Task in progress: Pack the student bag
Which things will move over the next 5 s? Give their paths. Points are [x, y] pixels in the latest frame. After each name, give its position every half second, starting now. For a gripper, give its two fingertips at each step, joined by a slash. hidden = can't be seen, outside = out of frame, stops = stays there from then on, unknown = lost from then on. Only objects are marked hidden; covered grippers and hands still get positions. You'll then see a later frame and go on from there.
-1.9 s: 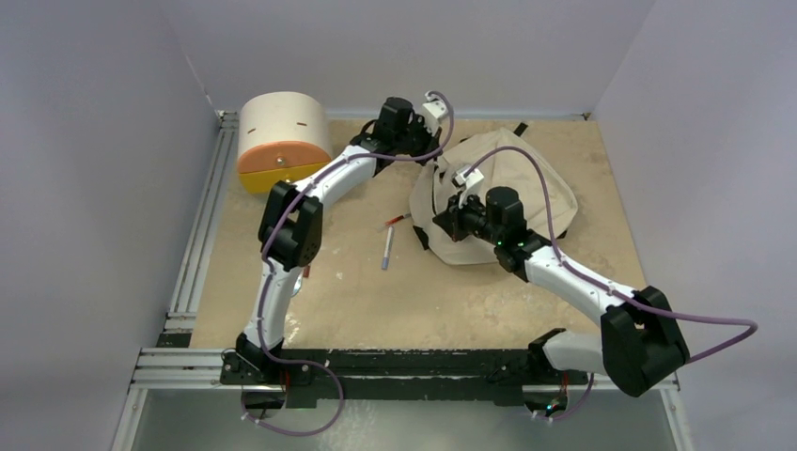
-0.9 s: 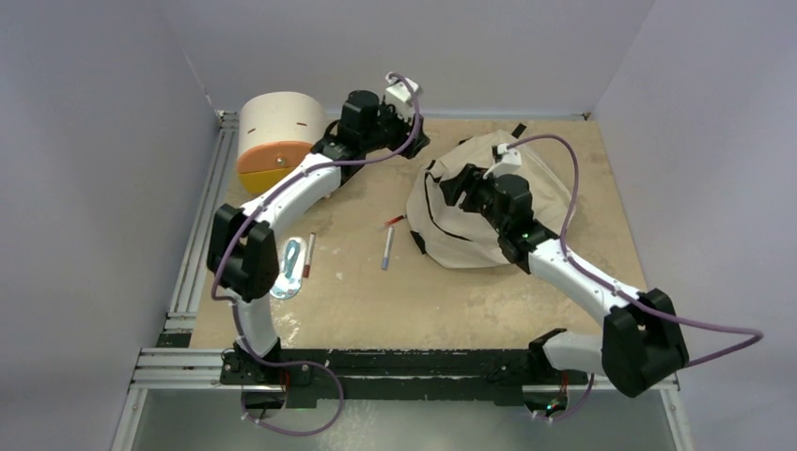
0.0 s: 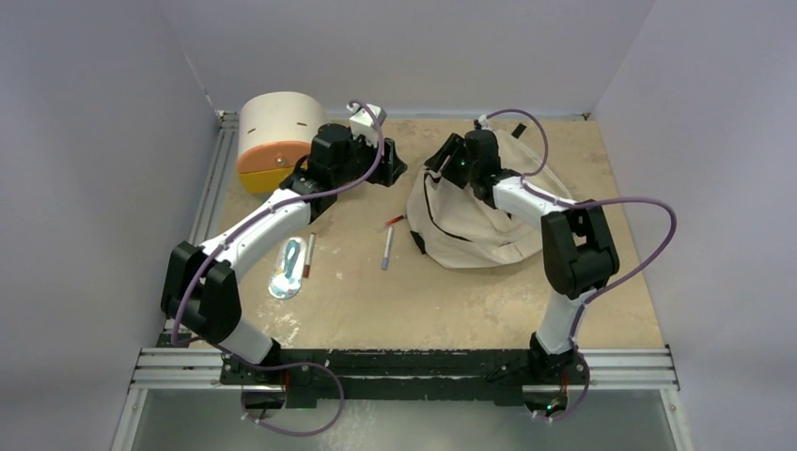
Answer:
robot's left gripper: [385, 158]/[405, 166] [388, 159]/[408, 168] [389, 160]/[409, 170] [390, 161]/[410, 170] [391, 161]/[410, 171] [403, 176]/[426, 183] [412, 185]/[435, 188] [425, 198]/[426, 198] [417, 207]/[419, 208] [415, 204]/[416, 204] [413, 201]/[414, 201]
robot's right gripper: [428, 163]/[442, 172] [424, 164]/[436, 173] [422, 161]/[430, 166] [423, 166]/[427, 170] [423, 161]/[423, 161] [426, 154]/[426, 154] [426, 155]/[426, 155] [429, 156]/[429, 156] [436, 161]/[436, 161] [444, 156]/[444, 156] [461, 148]/[461, 148]

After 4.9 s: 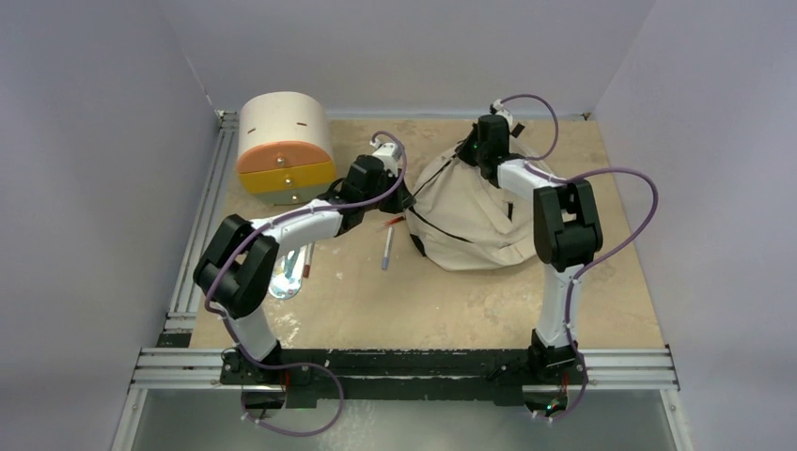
beige backpack: [489, 202] [490, 202] [493, 202] [498, 201] [501, 199] [503, 197] [514, 185] [527, 170] [538, 164] stops
black highlighter with pink cap: hidden hidden hidden hidden hidden hidden [462, 221] [462, 221] [462, 221] [461, 221] [441, 233]
robot's left gripper: [413, 202]/[414, 202] [412, 201]/[414, 201] [435, 195]/[436, 195] [453, 181]/[455, 182] [455, 175]/[456, 175] [462, 166]/[464, 166] [425, 155]/[442, 156] [425, 178]/[445, 182] [456, 204]/[475, 213] [457, 214]/[473, 223] [447, 225]/[454, 230]
robot's right gripper: [461, 148]/[461, 148] [463, 147]/[463, 147] [500, 122]/[512, 130] [504, 120]/[524, 134] [464, 190]/[490, 198] [439, 205]/[463, 206] [482, 174]/[482, 174] [515, 129]/[515, 129] [532, 127]/[532, 127] stops

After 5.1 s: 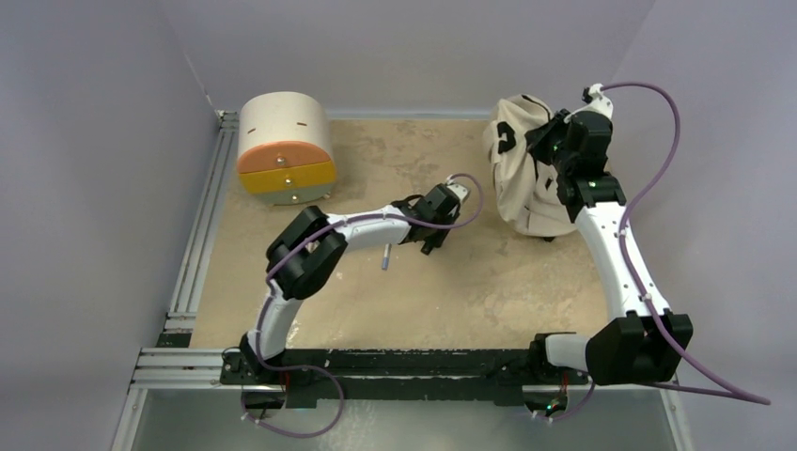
beige backpack: [537, 168] [524, 193] [517, 198] [510, 201] stops
black highlighter with pink cap: [433, 238] [405, 258] stops
robot's left gripper: [432, 234]/[440, 239] [404, 253]/[412, 257] [397, 236]/[409, 240] [420, 182]/[437, 190] [458, 199]/[470, 209] [466, 199]/[478, 208] [501, 190]/[516, 200] [508, 195]/[523, 204] [513, 201]/[529, 212] [518, 203]/[535, 218] [519, 205]/[527, 214]
robot's right gripper: [531, 133]/[531, 133] [493, 190]/[495, 191] [493, 184]/[515, 196] [519, 182]/[540, 201] [534, 192]/[551, 211] [551, 198]/[564, 219] [541, 213]/[549, 229] [536, 220]/[538, 223] [531, 221]/[531, 221] stops

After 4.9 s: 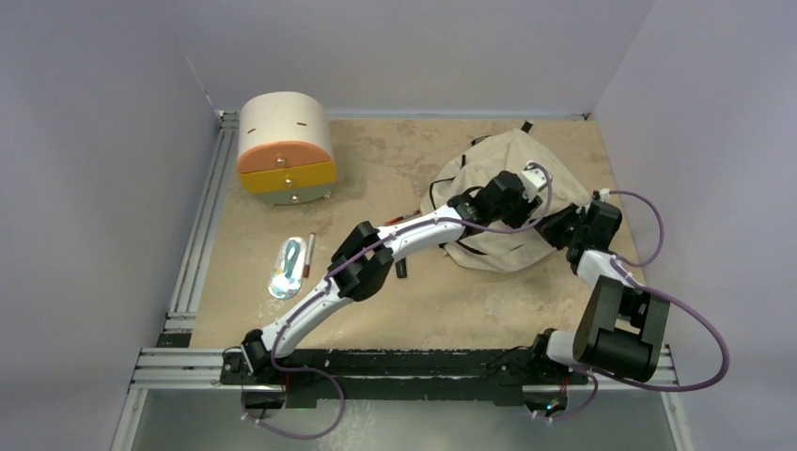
robot's left gripper: [518, 204]/[529, 215] [520, 206]/[521, 207] [515, 202]/[516, 203] [490, 185]/[491, 186] [485, 176]/[486, 176] [462, 139]/[463, 140] [450, 146]/[456, 150] [455, 157]/[471, 161] [464, 170]/[485, 164] [466, 184]/[485, 175] [469, 182]/[484, 174]
robot's right gripper: [531, 221]/[531, 221] [530, 221]/[530, 221] [529, 221]/[529, 221] [527, 222]/[527, 222] [527, 223]/[527, 223] [530, 224]/[530, 224] [540, 229]/[542, 230] [538, 205]/[551, 219] [521, 206]/[534, 219] stops

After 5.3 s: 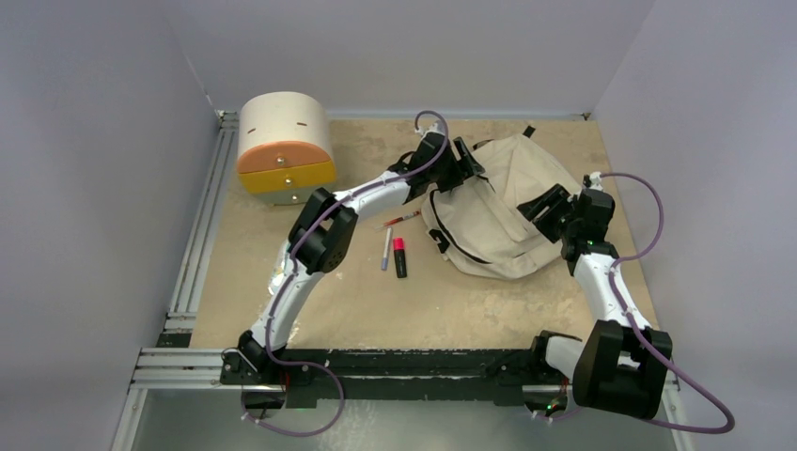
robot's left gripper: [463, 181]/[483, 170] [469, 176]/[487, 165] [472, 180]/[488, 169] [474, 178]/[487, 168] [479, 176]/[485, 172] [480, 174]/[481, 173] [483, 168]/[484, 167] [485, 168]/[486, 168] [480, 157]/[481, 157] [462, 155]/[473, 154] [420, 150]/[441, 150]
robot's right gripper: [520, 206]/[533, 218] [520, 205]/[534, 217] [520, 205]/[534, 217] [520, 206]/[533, 218] [520, 206]/[533, 218] [516, 209]/[529, 221] [499, 203]/[516, 214] [499, 211]/[499, 211] [501, 216]/[501, 216] [498, 219]/[499, 219] [500, 194]/[518, 204]

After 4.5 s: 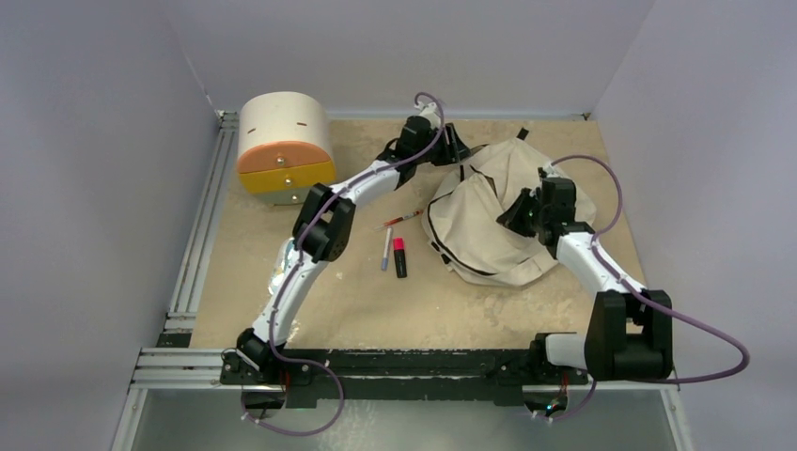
robot's left gripper: [460, 155]/[471, 153] [418, 150]/[439, 150] [369, 235]/[391, 235] [380, 228]/[402, 226] [422, 226]/[446, 223] [443, 232]/[449, 231] [436, 211]/[438, 211] stops
robot's right gripper: [498, 219]/[499, 219] [501, 193]/[519, 203] [517, 188]/[538, 199] [503, 172]/[526, 180] [492, 181]/[517, 186] [493, 185]/[519, 190] [496, 187]/[522, 193] [504, 184]/[531, 190] [501, 190]/[531, 195] [481, 198]/[512, 199] [494, 199]/[521, 200]

